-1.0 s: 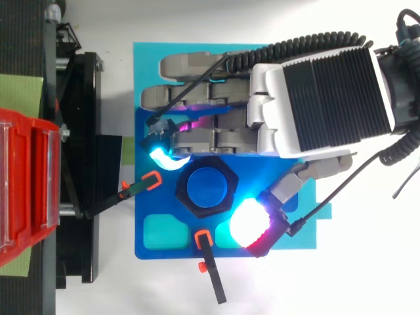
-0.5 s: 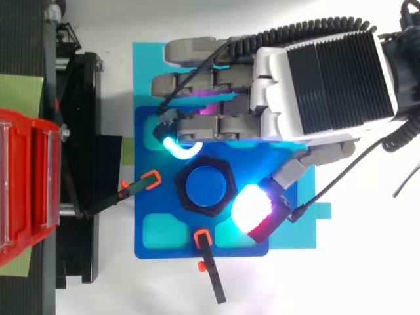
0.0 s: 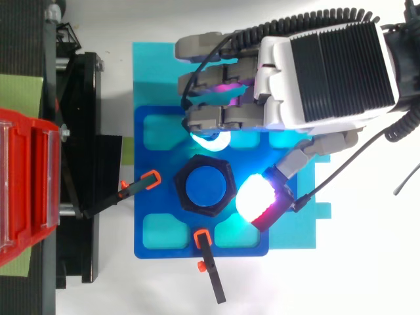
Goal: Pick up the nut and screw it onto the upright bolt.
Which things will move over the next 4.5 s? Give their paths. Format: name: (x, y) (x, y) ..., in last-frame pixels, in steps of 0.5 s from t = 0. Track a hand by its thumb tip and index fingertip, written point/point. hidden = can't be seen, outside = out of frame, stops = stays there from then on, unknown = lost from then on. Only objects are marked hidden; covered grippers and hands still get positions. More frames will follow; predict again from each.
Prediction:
robot hand: (249, 209)/(210, 143) (250, 203)/(184, 135) (260, 188)/(177, 118) (291, 166)/(200, 83) (306, 108)/(216, 9) (307, 84)/(203, 5) (310, 75)/(205, 6) (310, 75)/(209, 9) stops

